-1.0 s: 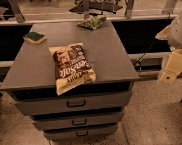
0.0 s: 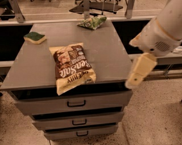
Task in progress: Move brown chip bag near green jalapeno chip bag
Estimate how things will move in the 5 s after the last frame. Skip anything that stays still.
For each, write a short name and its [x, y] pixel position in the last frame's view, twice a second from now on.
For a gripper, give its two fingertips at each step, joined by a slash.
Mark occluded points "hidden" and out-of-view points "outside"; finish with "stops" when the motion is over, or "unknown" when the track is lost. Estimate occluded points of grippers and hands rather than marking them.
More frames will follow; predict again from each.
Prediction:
brown chip bag: [73, 67] [73, 67] [73, 67] [73, 67] [72, 67] [73, 66] [78, 61] [87, 56] [89, 55] [91, 51] [101, 44]
robot gripper: [129, 86]/[130, 43] [99, 85]/[103, 46] [75, 83]/[83, 49] [72, 83]/[81, 52] [74, 83]/[81, 57] [77, 77]/[82, 60] [84, 63]/[84, 59] [93, 54]/[94, 51] [94, 52]/[95, 49] [99, 49]/[99, 46] [108, 43]/[108, 40]

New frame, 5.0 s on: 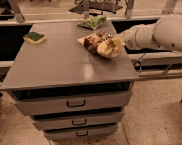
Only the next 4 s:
brown chip bag: [101, 44] [112, 38] [111, 35] [107, 34] [106, 33] [106, 33] stops
robot gripper: [108, 43]/[108, 40] [117, 36]/[117, 34] [116, 34]/[116, 32] [112, 33]/[112, 31] [111, 33]/[111, 30] [110, 34]/[112, 30] [109, 38]/[113, 29] [112, 35]/[118, 28] [120, 36]/[126, 29]

